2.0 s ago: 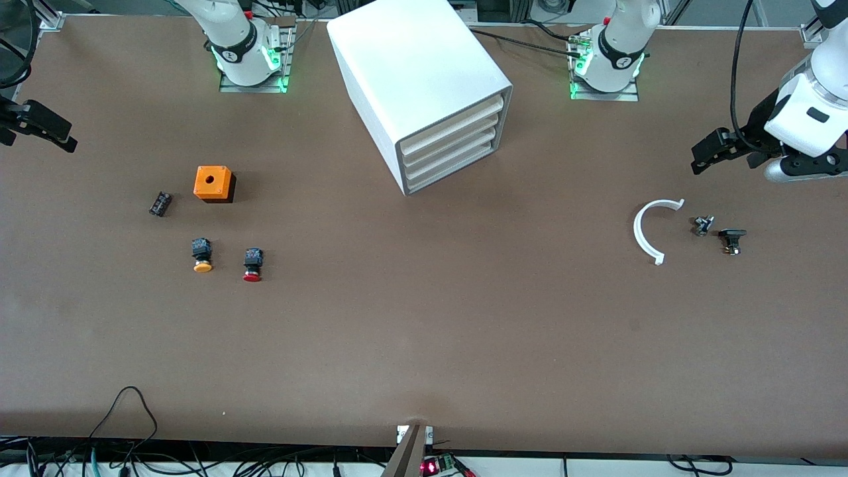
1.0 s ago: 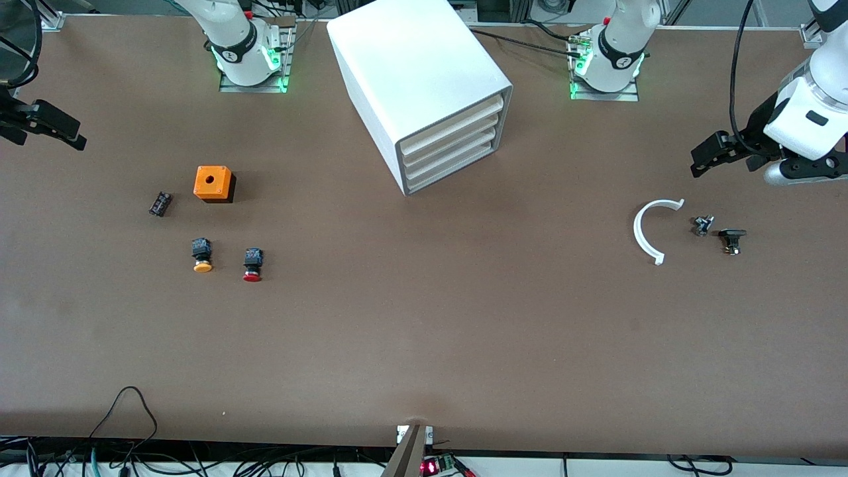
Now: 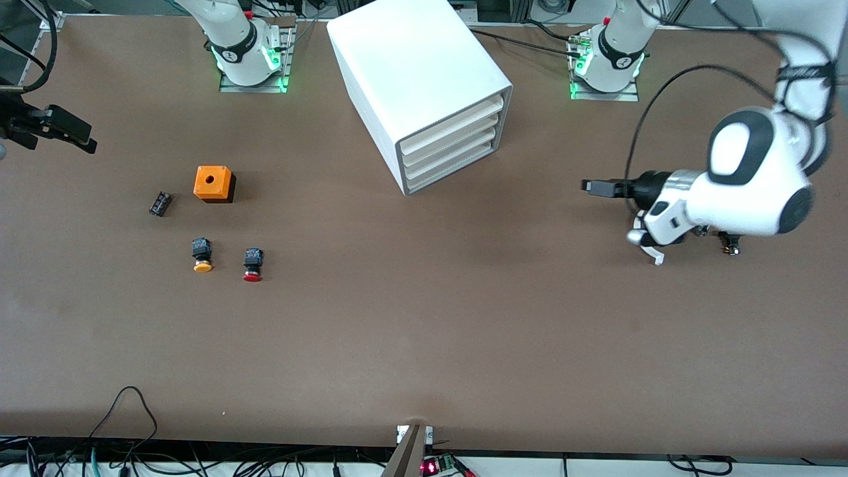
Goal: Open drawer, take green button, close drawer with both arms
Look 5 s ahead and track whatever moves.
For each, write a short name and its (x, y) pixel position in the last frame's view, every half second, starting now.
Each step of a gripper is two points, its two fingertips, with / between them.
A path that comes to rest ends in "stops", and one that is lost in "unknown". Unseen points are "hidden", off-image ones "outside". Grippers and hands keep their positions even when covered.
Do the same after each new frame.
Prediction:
white drawer: (429, 123) (429, 123) (429, 123) (429, 124) (430, 125) (444, 144) (461, 167) (473, 184) stops
robot's left gripper: (582, 184)/(612, 183) (518, 160)/(531, 167) (494, 143)/(506, 154) (467, 137)/(481, 147) (469, 137)/(475, 142) (492, 169)/(494, 171) (518, 198)/(527, 204) (585, 221)/(604, 235) (696, 172)/(736, 192) (700, 150)/(755, 149) (709, 160)/(761, 154)
robot's right gripper: (37, 145)/(92, 149) (40, 147)/(94, 150) (49, 160)/(101, 163) (55, 163)/(107, 166) (56, 166)/(109, 165) (81, 178)/(131, 172) (106, 207)/(154, 190) (219, 240)/(257, 212) (361, 231)/(381, 188) (407, 229)/(408, 188) (449, 210)/(441, 174)

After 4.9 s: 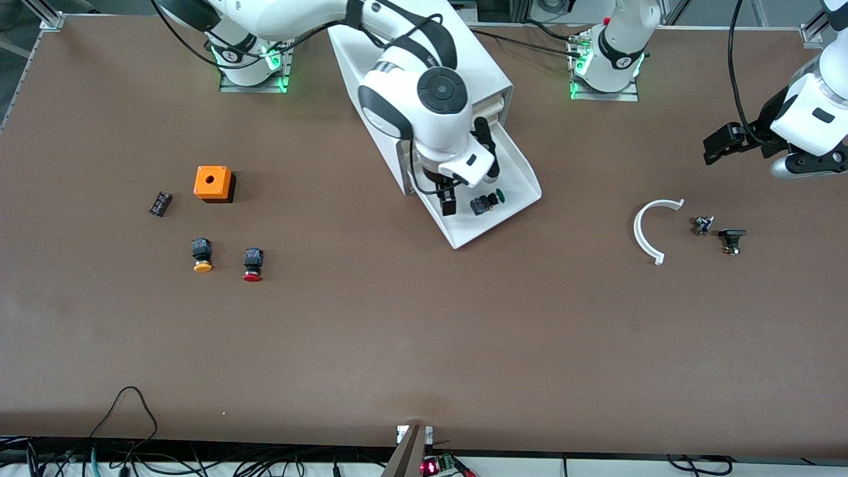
green push button: (488, 201) (488, 201) (488, 201) (488, 201) (488, 201) (488, 201) (492, 199) (505, 194) (449, 245) (350, 277) hidden
robot's left gripper: (708, 160)/(761, 154) (709, 160)/(762, 154) (709, 160)/(762, 154) (709, 160)/(762, 154) (709, 160)/(762, 154) (709, 160)/(762, 154) (709, 160)/(762, 154) (710, 162)/(763, 155) (696, 173)/(747, 170) (602, 232)/(639, 222) (530, 234)/(558, 219)
robot's right gripper: (444, 210)/(437, 173) (460, 218)/(451, 184) (469, 223)/(459, 192) (477, 215)/(467, 185) (478, 224)/(469, 194) (478, 221)/(471, 199) (479, 215)/(475, 202) (490, 209)/(488, 195) (425, 253)/(436, 239) (331, 263)/(350, 257) (277, 258)/(294, 257)

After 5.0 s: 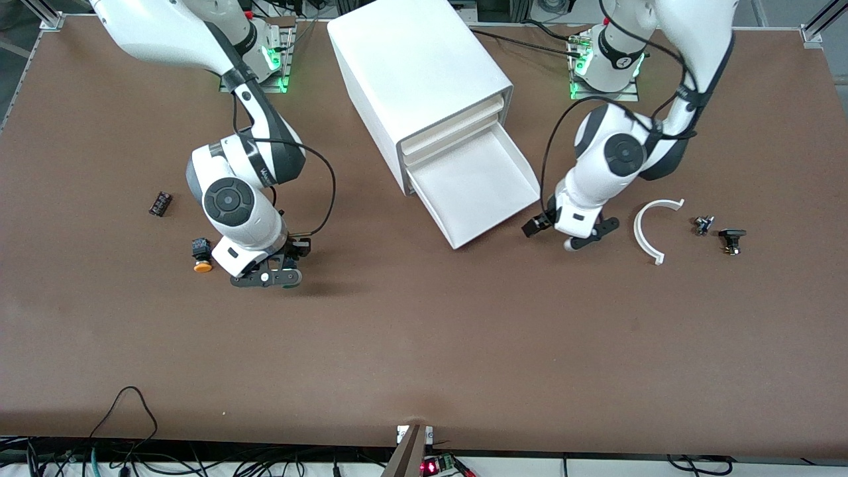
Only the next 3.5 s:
white drawer: (473, 184) (455, 160) (438, 136) (430, 124) stops
robot's left gripper: (527, 233)/(556, 218) (504, 221)/(531, 205) (467, 177)/(496, 165) (456, 159)/(486, 147) (489, 206)/(516, 188) (599, 234)/(633, 222) (727, 174)/(776, 174) (717, 164)/(769, 166)
robot's right gripper: (276, 258)/(293, 257) (279, 249)/(295, 250) (285, 248)/(301, 248) (277, 251)/(302, 255) (242, 248)/(281, 258) (164, 242)/(210, 257) (63, 194)/(120, 206) (14, 168)/(70, 173)

